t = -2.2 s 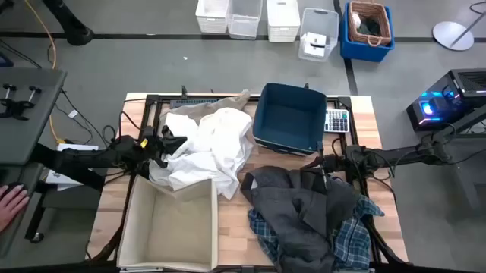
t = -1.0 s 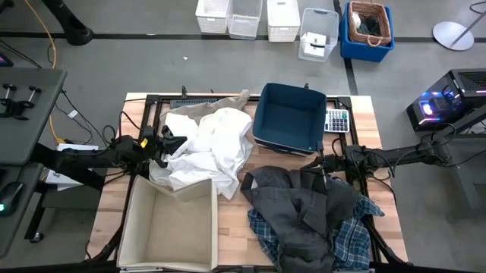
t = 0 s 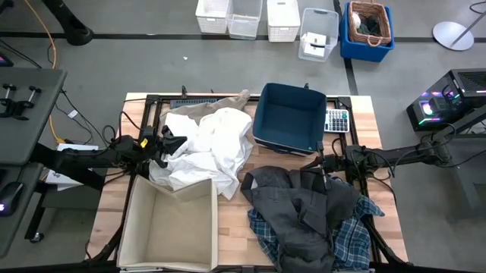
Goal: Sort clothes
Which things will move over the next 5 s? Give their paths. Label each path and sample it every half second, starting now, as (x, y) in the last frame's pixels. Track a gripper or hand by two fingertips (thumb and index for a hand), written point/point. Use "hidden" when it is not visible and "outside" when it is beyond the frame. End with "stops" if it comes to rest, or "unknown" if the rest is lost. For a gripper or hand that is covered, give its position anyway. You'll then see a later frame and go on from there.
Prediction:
white shirt: (205, 152) (205, 152) (205, 152) (205, 152) (205, 152) (205, 152) (205, 152) (205, 152) (207, 152) (219, 118) (246, 117)
right gripper: (301, 168)/(301, 170) (301, 168)/(301, 170) (301, 168)/(301, 170) (313, 149)/(312, 151) (333, 117)/(332, 119) (272, 137)/(272, 141) (224, 135)/(221, 145) (219, 129)/(216, 150) (221, 139)/(220, 146) (235, 94)/(234, 97) (254, 90)/(253, 93)

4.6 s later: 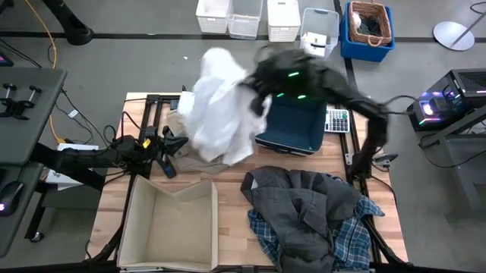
white shirt: (222, 110) (252, 119) (283, 127) (283, 121) (283, 115) (281, 114) (280, 118) (279, 121) stops
right gripper: (238, 82)/(238, 85) (257, 92)/(257, 95) (276, 102)/(276, 105) (295, 85)/(293, 88) (307, 73)/(306, 76) (300, 75)/(298, 79) (299, 77)/(298, 83) (298, 78)/(297, 86) (296, 78)/(296, 89) (294, 75)/(294, 86) (291, 72)/(292, 82)

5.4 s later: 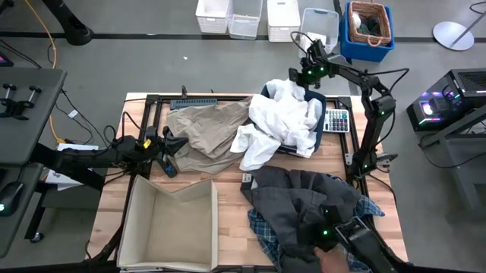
white shirt: (278, 124) (277, 123) (277, 124) (279, 131) (283, 137) (285, 138) (285, 138) (284, 140) (284, 142) stops
dark blue fabric bin: (289, 121) (287, 121) (287, 121) (291, 129) (294, 135) stops
right gripper: (289, 69)/(291, 80) (281, 81)/(282, 86) (276, 89)/(277, 92) (278, 115)/(278, 118) (285, 113)/(287, 121) (290, 94)/(297, 103) (286, 94)/(299, 99) (286, 102)/(299, 107) (291, 111)/(299, 115) (295, 120)/(299, 123) (283, 125)/(288, 129)
hand on the right: (316, 249)/(338, 244) outside outside outside outside (317, 260)/(342, 259) (312, 266)/(337, 264) outside outside outside outside

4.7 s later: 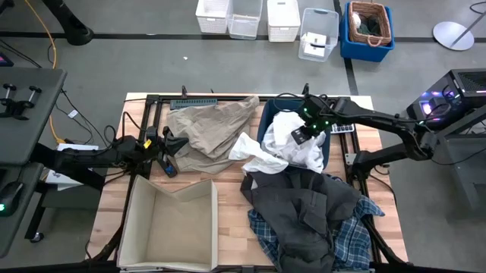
white shirt: (283, 144) (283, 144) (283, 144) (283, 144) (284, 145) (285, 142) (295, 133) (295, 136) (296, 139) (297, 136) (295, 133)
right gripper: (297, 124)/(299, 127) (273, 127)/(280, 131) (249, 130)/(261, 136) (240, 132)/(255, 139) (242, 142)/(248, 144) (253, 122)/(255, 124) (304, 80)/(306, 83) (296, 114)/(298, 117) (294, 140)/(296, 143) (297, 146)/(298, 149) (292, 138)/(293, 141)

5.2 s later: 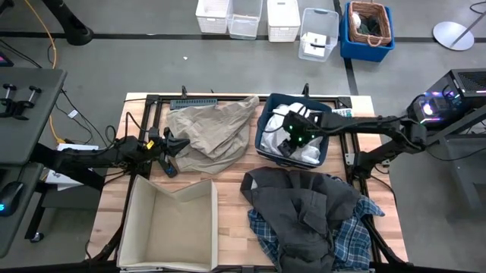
dark gray garment: (300, 212) (300, 212) (300, 212) (300, 212) (299, 212) (274, 203) (233, 186) (192, 170) (187, 177) (191, 189) (196, 191)
right gripper: (289, 135)/(292, 138) (281, 116)/(292, 124) (281, 150)/(294, 155) (280, 185)/(292, 194) (279, 203)/(286, 210) (265, 199)/(268, 202) (242, 182)/(243, 185) (218, 165)/(218, 169) (208, 164)/(207, 168) (201, 168)/(201, 171) (212, 168)/(212, 172)

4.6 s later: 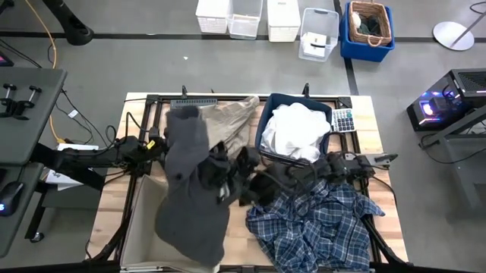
dark gray garment: (192, 192) (196, 190) (195, 196) (186, 214) (179, 228) stops
blue plaid shirt: (314, 223) (314, 223) (314, 223) (314, 223) (314, 223) (314, 223) (314, 223) (314, 223) (299, 216) (275, 204) (226, 175)
right gripper: (200, 168)/(200, 172) (215, 168)/(215, 172) (217, 179)/(223, 181) (200, 208)/(222, 206) (202, 225)/(230, 225) (261, 215)/(274, 228) (291, 227)/(307, 241) (293, 215)/(309, 235) (290, 198)/(301, 214) (287, 172)/(289, 179) (256, 157)/(255, 161)

